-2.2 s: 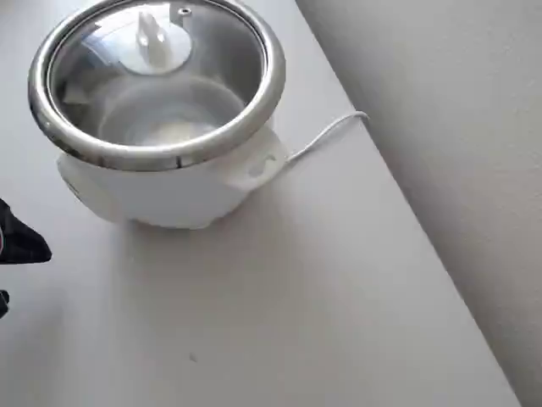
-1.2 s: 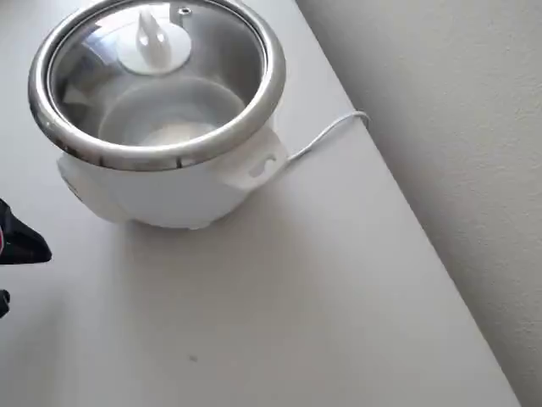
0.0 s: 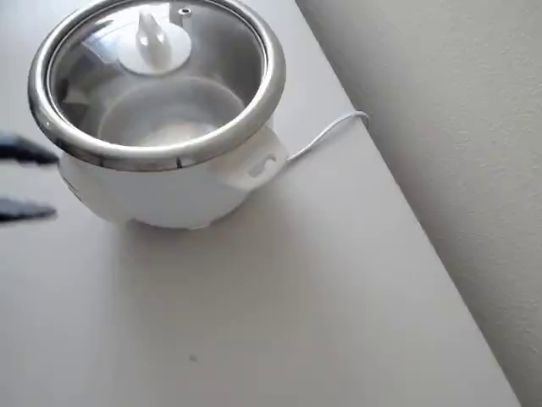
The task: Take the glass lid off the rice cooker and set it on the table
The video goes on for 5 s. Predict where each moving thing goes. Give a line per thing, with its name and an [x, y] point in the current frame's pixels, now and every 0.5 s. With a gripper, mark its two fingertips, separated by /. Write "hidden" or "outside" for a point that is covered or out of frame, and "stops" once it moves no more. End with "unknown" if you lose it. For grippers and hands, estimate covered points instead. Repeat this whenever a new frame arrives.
glass lid with white handle: [157, 70] [157, 70] [157, 70] [157, 70] [133, 131] [110, 192] [100, 249] [143, 288] [186, 326] [207, 337] [222, 341]
black robot gripper: [58, 159]/[56, 212] [94, 117]/[90, 155] [130, 75]/[125, 98] [165, 33]/[159, 41] [136, 83]/[130, 92] [108, 134]/[101, 144] [95, 186]/[88, 196] [148, 245]/[141, 253] [200, 304]/[194, 309] [176, 276]/[171, 289] [132, 225]/[130, 249]

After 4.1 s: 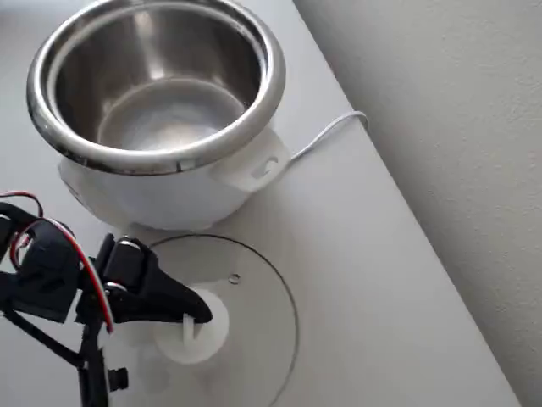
glass lid with white handle: [195, 334] [210, 338] [225, 342] [237, 345] stops
black robot gripper: [211, 316]/[204, 321] [167, 266]/[163, 281] [124, 215]/[121, 241] [85, 182]/[85, 214] [68, 217]/[67, 239] [51, 253]/[49, 264] [41, 274]/[38, 279] [41, 274]/[38, 279] [41, 274]/[38, 279] [41, 273]/[38, 278] [41, 270]/[39, 275]

